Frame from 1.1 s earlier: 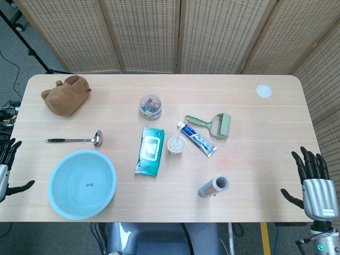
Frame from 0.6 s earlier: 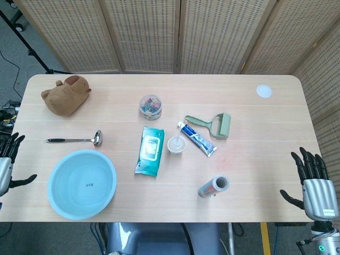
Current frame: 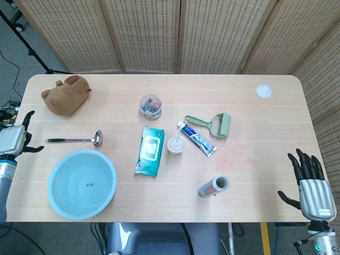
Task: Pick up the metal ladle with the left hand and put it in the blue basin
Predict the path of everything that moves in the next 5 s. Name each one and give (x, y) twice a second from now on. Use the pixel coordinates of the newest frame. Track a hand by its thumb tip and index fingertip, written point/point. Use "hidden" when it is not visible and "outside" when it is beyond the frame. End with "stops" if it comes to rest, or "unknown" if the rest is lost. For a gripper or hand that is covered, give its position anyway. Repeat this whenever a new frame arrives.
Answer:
metal ladle with black handle: (75, 140) (75, 140) (75, 140) (75, 140) (75, 140) (78, 137) (76, 132) (64, 127) (60, 134) (67, 154) (75, 166)
left robot hand: (44, 147)/(34, 111) (54, 141)/(54, 129) (60, 141)/(58, 134) (61, 143)/(60, 137) (61, 144)/(61, 139) (60, 138)/(61, 135) (54, 128)/(56, 125) (39, 121)/(41, 117) (32, 127)/(34, 122) (42, 145)/(45, 140) (54, 156)/(58, 151)

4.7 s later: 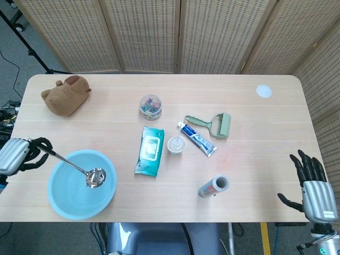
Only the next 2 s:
metal ladle with black handle: (71, 163) (78, 168) (82, 171) (80, 164) (70, 157)
left robot hand: (48, 154)/(52, 148) (58, 158)/(62, 152) (63, 160)/(67, 155) (61, 154)/(65, 150) (48, 149)/(52, 144)

